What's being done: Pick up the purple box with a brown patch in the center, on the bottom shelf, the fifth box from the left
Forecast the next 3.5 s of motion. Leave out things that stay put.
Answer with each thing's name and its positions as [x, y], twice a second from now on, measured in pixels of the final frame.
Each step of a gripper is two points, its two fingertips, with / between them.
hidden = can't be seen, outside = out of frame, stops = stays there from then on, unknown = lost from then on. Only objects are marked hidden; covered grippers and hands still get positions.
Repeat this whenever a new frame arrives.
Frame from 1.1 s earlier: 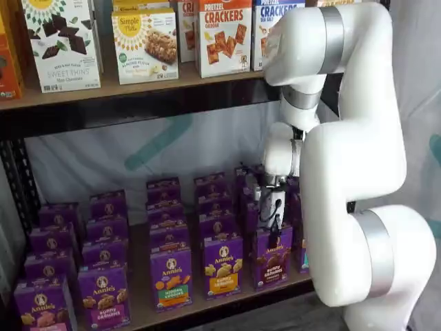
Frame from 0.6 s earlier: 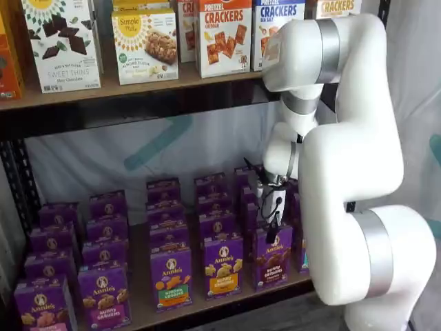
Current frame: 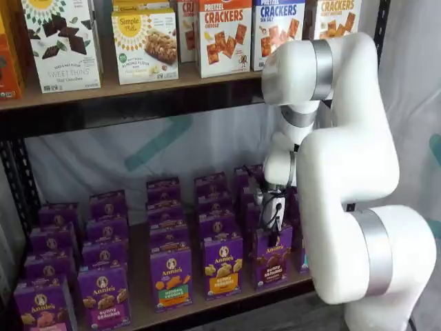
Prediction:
robot gripper: [271, 247]/[265, 234] [271, 251]/[265, 238] [271, 253]/[265, 240] [271, 254]/[265, 242] [270, 254]/[266, 246] [270, 253]/[267, 246] [271, 255]/[268, 248] [271, 257]/[269, 250]

